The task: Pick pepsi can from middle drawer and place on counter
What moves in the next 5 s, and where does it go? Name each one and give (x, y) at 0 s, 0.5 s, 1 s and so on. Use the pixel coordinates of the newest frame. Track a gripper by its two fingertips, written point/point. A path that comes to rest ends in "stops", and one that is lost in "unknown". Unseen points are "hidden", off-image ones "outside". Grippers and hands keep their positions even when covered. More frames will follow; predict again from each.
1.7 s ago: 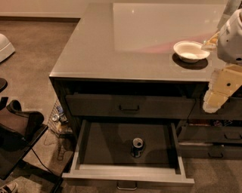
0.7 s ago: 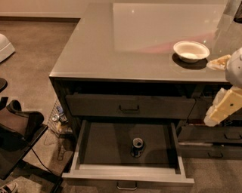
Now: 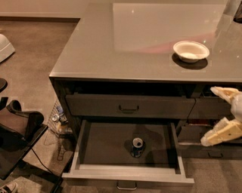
blue Pepsi can: (137, 147) (137, 147) (137, 147) (137, 147) (137, 147) (137, 147) (137, 147) (137, 147) (137, 147) (135, 148) (129, 150)
robot gripper: (211, 89)/(202, 142) (205, 96)/(194, 144) (199, 102)/(187, 146) (191, 111)/(178, 149) (181, 122)/(169, 158) (176, 125)/(166, 161) (166, 127)/(159, 161) (155, 128)/(149, 161) (146, 131)/(143, 164) (136, 135)/(134, 159) (126, 139)/(123, 154)

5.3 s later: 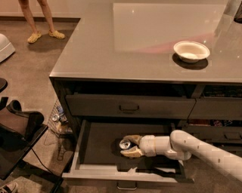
blue Pepsi can: (128, 149) (131, 142) (137, 130) (142, 112) (142, 92) (140, 68) (138, 66) (133, 48) (128, 31) (126, 36) (126, 39)
robot gripper: (124, 137)/(121, 152) (126, 129)/(123, 145) (133, 116)/(129, 132) (138, 97)/(134, 113) (138, 76)/(134, 91) (137, 51)/(131, 63) (135, 49)/(129, 61) (130, 32)/(125, 42) (125, 15)/(120, 23) (123, 23)/(118, 29) (123, 26)/(117, 32)

